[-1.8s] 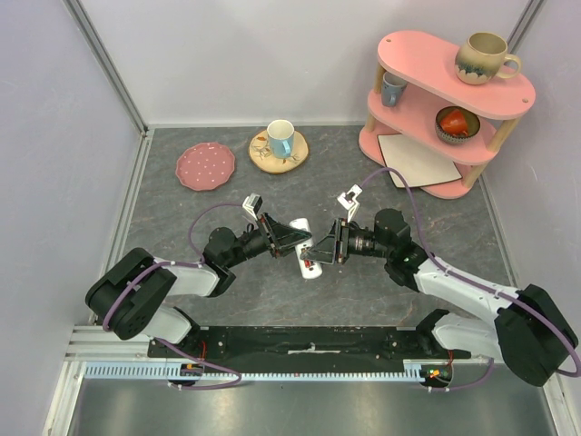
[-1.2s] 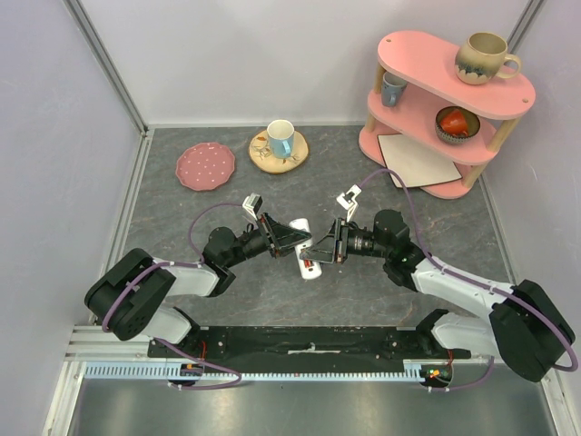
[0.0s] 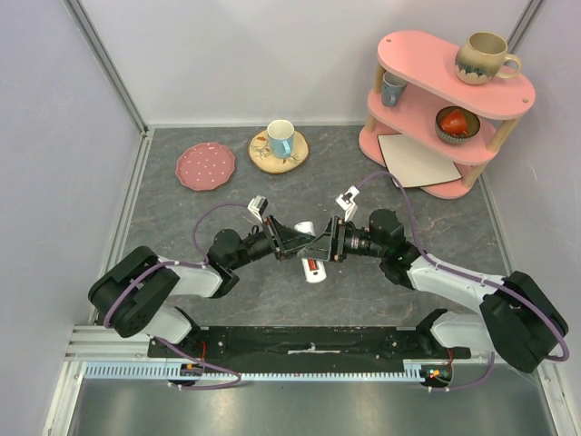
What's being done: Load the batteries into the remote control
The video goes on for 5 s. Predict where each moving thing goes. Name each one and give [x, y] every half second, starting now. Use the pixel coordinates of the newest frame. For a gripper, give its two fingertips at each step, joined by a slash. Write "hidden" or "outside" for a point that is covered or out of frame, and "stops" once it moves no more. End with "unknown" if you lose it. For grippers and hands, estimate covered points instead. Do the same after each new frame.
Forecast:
robot's right gripper: [298, 254]/[305, 254] [303, 256]/[311, 252] [309, 262]/[316, 257] [308, 261]/[314, 258] [311, 256]/[316, 255] [312, 256]/[316, 255] [313, 256]/[316, 255] [311, 255]/[314, 254] stops

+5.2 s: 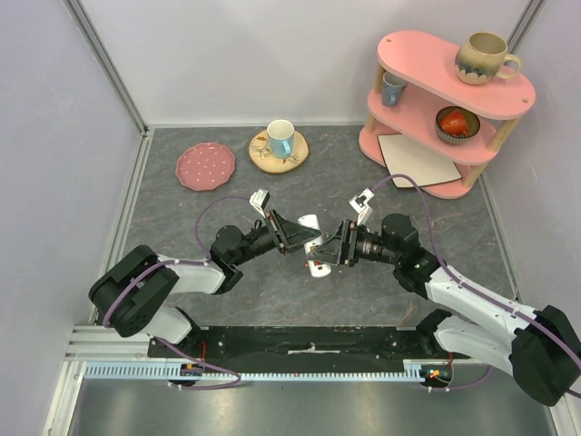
white remote control: [314, 245] [315, 246] [314, 245] [313, 244] [313, 243] [312, 243] [313, 243] [298, 238] [277, 243] [273, 257] [272, 258]
orange battery: [315, 256] [315, 256] [314, 254] [314, 253] [314, 253] [313, 253] [313, 253] [299, 247] [278, 257] [274, 269] [272, 270]
robot's left gripper: [320, 234]/[320, 231] [320, 234]/[320, 232] [319, 233]/[319, 230] [319, 232]/[319, 229] [319, 231]/[319, 228] [319, 231]/[319, 228] [319, 231]/[319, 228] [302, 224]/[302, 221] [281, 229]/[281, 229] [278, 244]/[278, 243] [276, 244]/[276, 244]
robot's right gripper: [308, 256]/[316, 256] [311, 247]/[320, 245] [314, 256]/[321, 254] [313, 257]/[317, 255] [313, 256]/[315, 255] [310, 256]/[312, 256] [307, 258]/[315, 257] [325, 236]/[341, 228] [337, 253]/[353, 248] [327, 240]/[341, 236] [326, 236]/[335, 233]

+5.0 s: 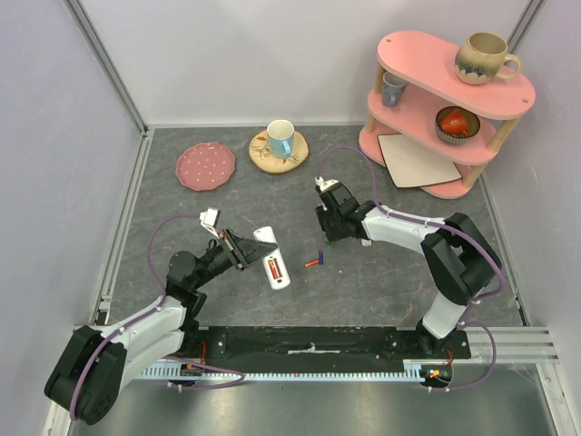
green battery: [328, 239] hidden hidden hidden hidden hidden hidden hidden hidden [319, 221] hidden
robot's right gripper: [326, 236]/[335, 233] [327, 241]/[334, 238] [330, 240]/[333, 239] [333, 240]/[333, 240] [326, 228]/[326, 228] [321, 214]/[321, 214] [318, 222]/[318, 222] [318, 232]/[319, 219] [308, 218]/[319, 196] [306, 197]/[332, 194] [309, 220]/[335, 220]

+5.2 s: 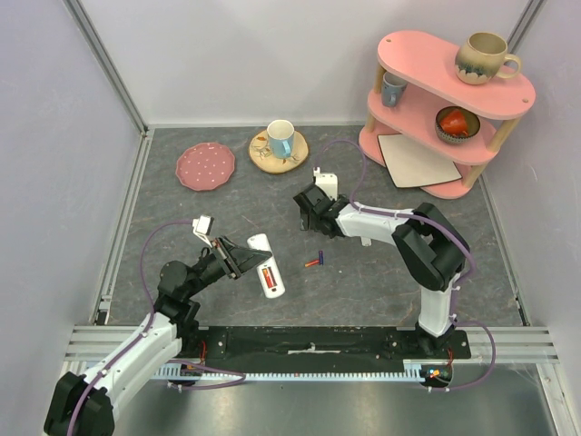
robot's right gripper: [311, 222]/[335, 222] [309, 221]/[329, 222] [310, 219]/[326, 220] [313, 219]/[326, 220] [317, 221]/[327, 214] [326, 236]/[330, 224] [321, 238]/[326, 226] [321, 238]/[326, 227] [321, 239]/[326, 225] [320, 225]/[331, 211] [320, 209]/[338, 209]

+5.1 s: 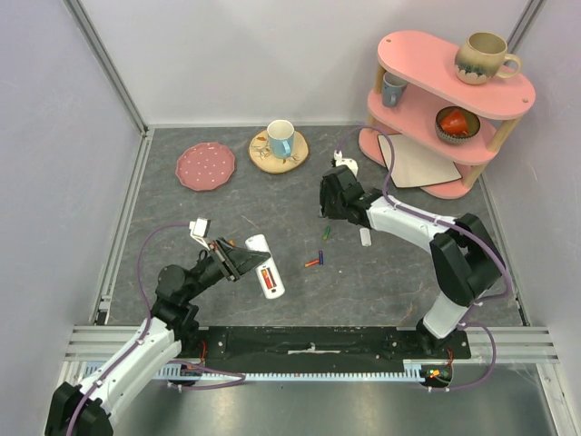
white remote control: [265, 266] [266, 267] [266, 267] [266, 267] [267, 266] [270, 264] [275, 258] [277, 250] stops
orange battery: [266, 280] [267, 280] [267, 280] [267, 280] [268, 279] [271, 275] [276, 268] [278, 260] stops
green battery: [327, 233] [327, 233] [327, 233] [327, 234] [329, 234] hidden [313, 236] [294, 246] [283, 250] stops
robot's left gripper: [269, 252]/[269, 252] [270, 253]/[270, 253] [270, 253]/[270, 253] [270, 253]/[270, 253] [270, 252]/[270, 252] [274, 251]/[275, 250] [278, 246]/[280, 244] [280, 236]/[280, 234] stops
robot's right gripper: [322, 210]/[336, 210] [328, 222]/[337, 223] [328, 228]/[336, 229] [329, 228]/[334, 229] [331, 230]/[331, 230] [328, 208]/[328, 208] [309, 226]/[309, 226] [285, 242]/[285, 242] [279, 242]/[279, 242] stops

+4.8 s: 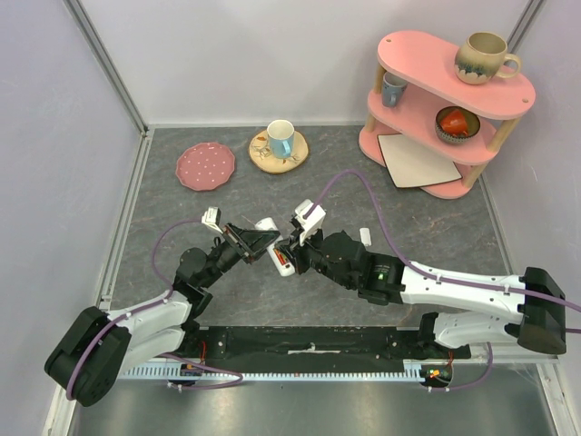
robot's right gripper: [278, 243]/[278, 243] [279, 245]/[279, 245] [279, 248]/[279, 248] [279, 249]/[279, 249] [278, 250]/[279, 249] [276, 252]/[280, 249] [272, 253]/[283, 246] [273, 253]/[289, 242] [278, 237]/[303, 226] [280, 241]/[299, 238] [275, 243]/[292, 244]

